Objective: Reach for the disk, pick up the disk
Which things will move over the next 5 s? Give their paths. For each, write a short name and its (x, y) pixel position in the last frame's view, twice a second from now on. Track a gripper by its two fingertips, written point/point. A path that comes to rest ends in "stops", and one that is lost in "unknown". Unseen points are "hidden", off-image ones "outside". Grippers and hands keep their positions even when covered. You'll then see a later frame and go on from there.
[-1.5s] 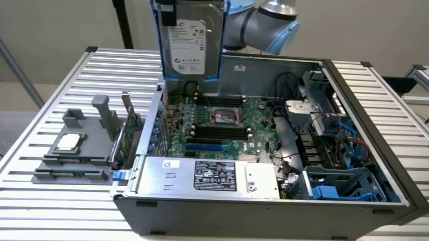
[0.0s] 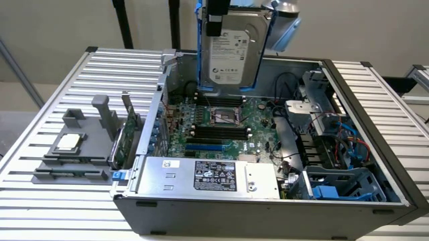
hard disk in blue caddy: (233, 49) (243, 54) (253, 60) (264, 65) (275, 71) (286, 77) (298, 83) (311, 89) (325, 95) (340, 101) (355, 106)
gripper: (214, 28)/(215, 36) (226, 33)/(227, 41) (235, 38)/(237, 47) (245, 43)/(248, 53) (256, 49)/(259, 59) (267, 55)/(271, 66) (279, 62)/(283, 73) (291, 69)/(296, 80) (305, 75)/(311, 87) (320, 80)/(327, 93) (336, 85)/(344, 98)

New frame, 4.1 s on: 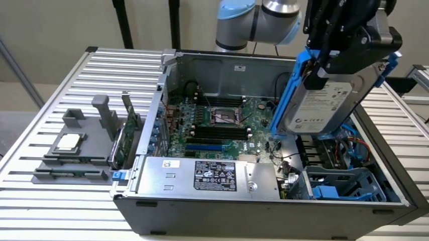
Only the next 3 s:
hard disk in blue caddy: (328, 96) (343, 102) (358, 107) (373, 112) (380, 119) (385, 123) (387, 127)
gripper: (308, 76)/(314, 88) (324, 81)/(331, 94) (339, 86)/(347, 99) (355, 91)/(364, 105) (365, 97)/(375, 112) (370, 103)/(380, 118) (371, 105)/(380, 120)

